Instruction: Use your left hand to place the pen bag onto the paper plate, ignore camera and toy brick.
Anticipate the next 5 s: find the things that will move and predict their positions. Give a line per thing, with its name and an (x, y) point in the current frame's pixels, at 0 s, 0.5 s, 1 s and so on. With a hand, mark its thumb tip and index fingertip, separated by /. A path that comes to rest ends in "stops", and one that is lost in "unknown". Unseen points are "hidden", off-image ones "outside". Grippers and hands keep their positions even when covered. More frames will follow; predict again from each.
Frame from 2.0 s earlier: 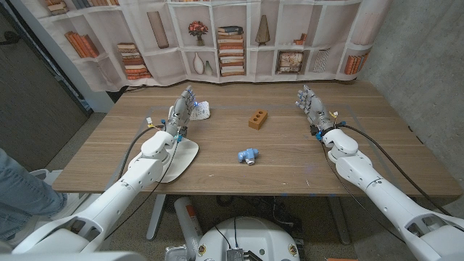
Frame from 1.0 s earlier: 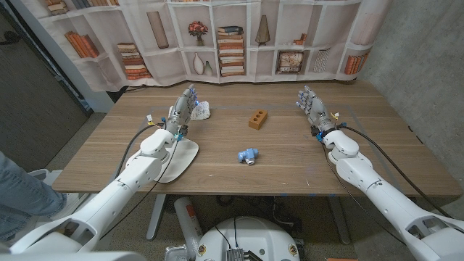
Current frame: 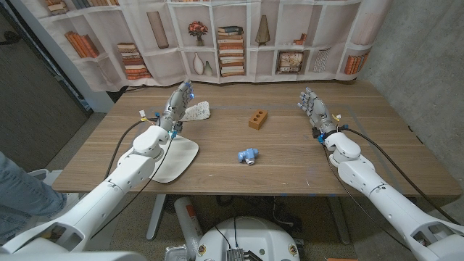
left robot hand: (184, 85)/(188, 80) (179, 83)/(183, 78) (174, 81)/(177, 76) (171, 78)/(175, 74) (168, 76)/(172, 72) (166, 75)/(168, 71) (165, 75)/(165, 70) (173, 75)/(166, 70) (177, 75)/(168, 70) (179, 79)/(169, 70) (180, 82)/(170, 70)

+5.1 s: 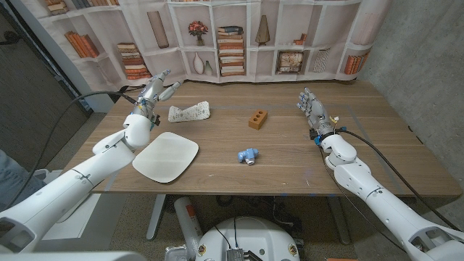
left robot hand: (180, 83)/(170, 70) (181, 83)/(170, 70) (184, 84)/(173, 73) (188, 86)/(176, 75) (192, 89)/(180, 78) (196, 92)/(183, 81) (197, 94)/(184, 81) (197, 96)/(183, 82) (200, 99)/(186, 86) (202, 103)/(189, 90) (205, 106)/(192, 93)

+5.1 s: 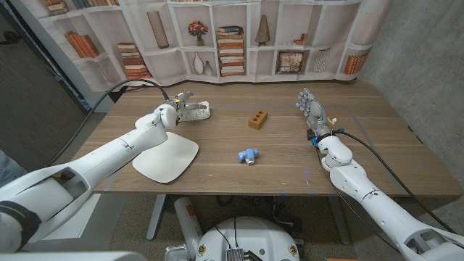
left robot hand: (206, 107)/(192, 94) (209, 109)/(196, 96) (209, 111)/(198, 99) (207, 112)/(198, 101) (204, 114)/(197, 103) (203, 116)/(197, 105) (202, 117)/(197, 106) (200, 116)/(197, 107) (199, 115)/(196, 106) stops

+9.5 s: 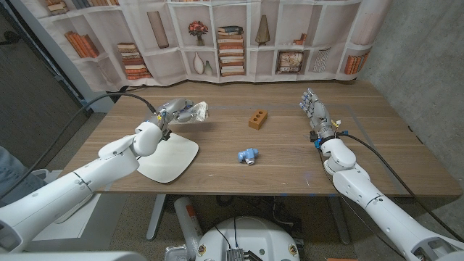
white patterned pen bag: (191, 113) (191, 115) (190, 117) (189, 119) (188, 121) (186, 123) (185, 125) (184, 127) (182, 130) (180, 134) (177, 138)
left robot hand: (194, 114)/(193, 105) (193, 116)/(192, 107) (192, 118)/(191, 109) (190, 120)/(190, 111) (188, 122)/(188, 114) (185, 125)/(186, 116) (184, 127)/(185, 118) (182, 129)/(184, 120) (181, 133)/(182, 123) (179, 136)/(180, 127) (175, 140)/(177, 130)

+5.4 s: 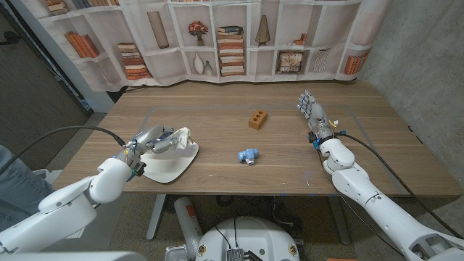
white patterned pen bag: (175, 141) (174, 142) (174, 145) (174, 148) (175, 152) stops
left robot hand: (173, 143)/(173, 133) (172, 144)/(173, 134) (172, 147)/(173, 137) (173, 150)/(174, 140) (173, 154)/(176, 144) (173, 156)/(177, 145) (173, 157)/(179, 144) (175, 156)/(180, 143) (177, 154)/(181, 142) stops

